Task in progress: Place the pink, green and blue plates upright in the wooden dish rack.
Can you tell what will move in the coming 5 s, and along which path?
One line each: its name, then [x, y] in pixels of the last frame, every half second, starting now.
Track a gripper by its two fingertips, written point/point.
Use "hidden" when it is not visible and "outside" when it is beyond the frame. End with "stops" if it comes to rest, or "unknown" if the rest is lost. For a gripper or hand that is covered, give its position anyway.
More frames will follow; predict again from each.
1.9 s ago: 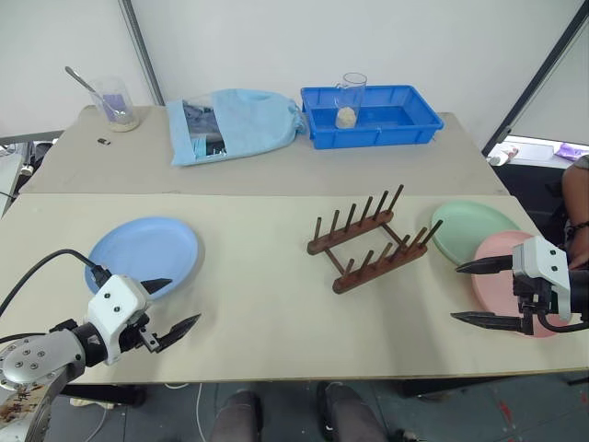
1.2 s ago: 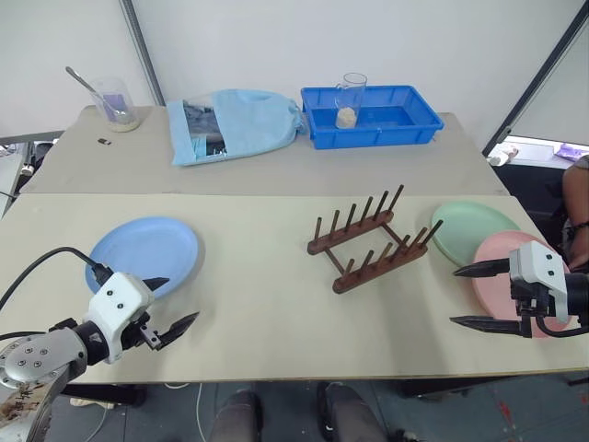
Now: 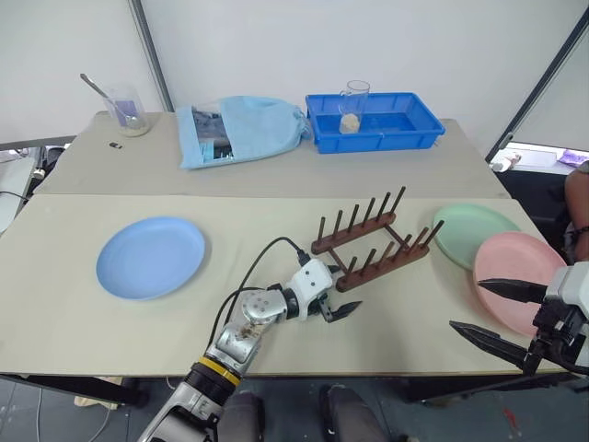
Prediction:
wooden dish rack: [370, 243] [374, 253] [387, 260] [387, 260] [386, 256] [381, 238] stops
pink plate: [527, 284] [527, 284] [527, 284] [527, 284] [527, 284] [527, 284] [527, 284] [527, 284] [527, 284] [532, 284] [535, 195]
left gripper: [343, 267]/[363, 301] [339, 281]/[346, 296] [344, 274]/[350, 296] [330, 302]/[331, 312] [342, 303]/[343, 306] [338, 271]/[339, 274] [340, 270]/[341, 273] [327, 263]/[327, 305] [336, 262]/[331, 315] [338, 259]/[333, 314] [327, 242]/[327, 294]
right gripper: [477, 282]/[449, 321] [479, 288]/[449, 325] [456, 312]/[434, 356] [443, 308]/[428, 338] [419, 300]/[416, 302] [408, 274]/[406, 277] [402, 273]/[400, 275] [475, 270]/[449, 289] [489, 287]/[466, 301] [487, 293]/[479, 299] [499, 225]/[494, 227]

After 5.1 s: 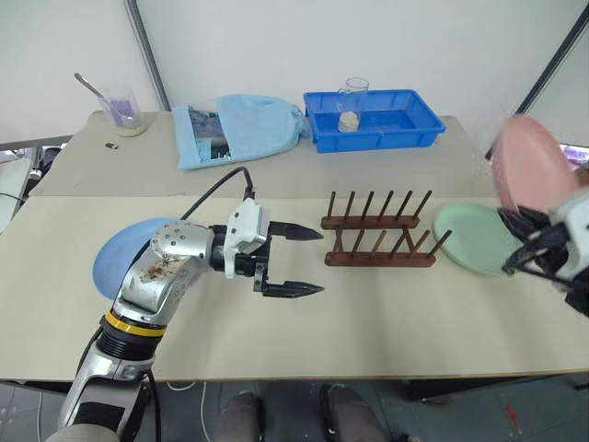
pink plate: [536, 173] [492, 134] [464, 176] [459, 189] [454, 207] [452, 207] [447, 204] stops
green plate: [482, 239] [495, 246] [491, 244] [491, 244] [491, 244] [490, 243] [483, 240] [488, 239] [493, 235] [498, 233] [507, 224]
left gripper: [324, 238]/[325, 289] [326, 221]/[327, 277] [323, 226]/[323, 282] [327, 228]/[324, 287] [327, 232]/[323, 292] [326, 243]/[321, 302] [337, 261]/[327, 324] [344, 267]/[333, 333] [342, 269]/[334, 335] [334, 271]/[332, 331] [327, 267]/[332, 322]
right gripper: [502, 207]/[497, 209] [502, 135]/[505, 139] [481, 169]/[484, 173] [473, 178]/[476, 180] [482, 174]/[481, 182] [522, 203]/[495, 226] [484, 253]/[462, 279] [474, 258]/[464, 269] [476, 258]/[472, 262] [486, 254]/[482, 257] [498, 248]/[493, 250]

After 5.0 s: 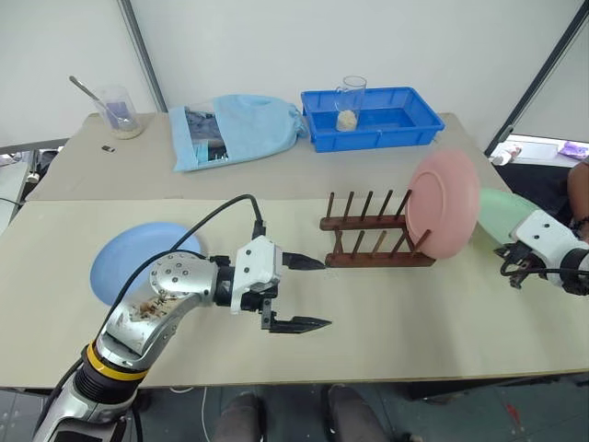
green plate: [507, 224] [540, 44] [425, 106] [418, 152] [411, 184] [408, 205] stops
blue plate: [148, 260] [148, 260] [148, 260] [148, 260] [148, 260] [148, 260] [148, 260] [148, 260] [168, 240] [201, 208] [234, 176]
left gripper: [327, 267]/[332, 322] [306, 246]/[320, 294] [302, 242]/[316, 293] [304, 235]/[315, 287] [306, 230]/[316, 284] [302, 231]/[313, 282] [130, 222]/[177, 229] [127, 281]/[139, 270] [145, 270]/[149, 258] [165, 231]/[168, 221] [184, 192]/[187, 183]
right gripper: [498, 248]/[493, 250] [528, 100]/[512, 107] [433, 122]/[436, 123] [427, 154]/[430, 156] [421, 173]/[423, 176] [429, 149]/[436, 157] [386, 163]/[374, 213] [337, 193]/[339, 242] [307, 202]/[311, 243] [280, 205]/[281, 231] [252, 207]/[251, 219]

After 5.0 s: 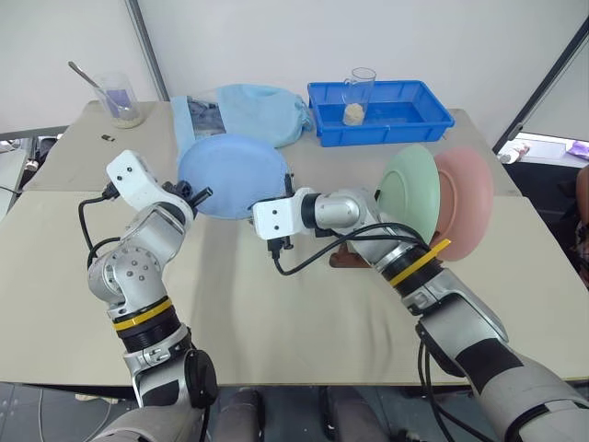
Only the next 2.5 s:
blue plate: [234, 176] [240, 172] [255, 144] [299, 134] [349, 159] [357, 186]
left gripper: [184, 192]/[187, 183] [172, 171]/[173, 162] [146, 159]/[161, 163] [210, 190]/[230, 229] [269, 205]/[276, 256] [279, 205]/[282, 260]
right gripper: [252, 207]/[251, 219] [254, 211]/[254, 218] [260, 180]/[259, 183] [301, 155]/[300, 158] [349, 166]/[351, 169] [358, 181]/[360, 184]

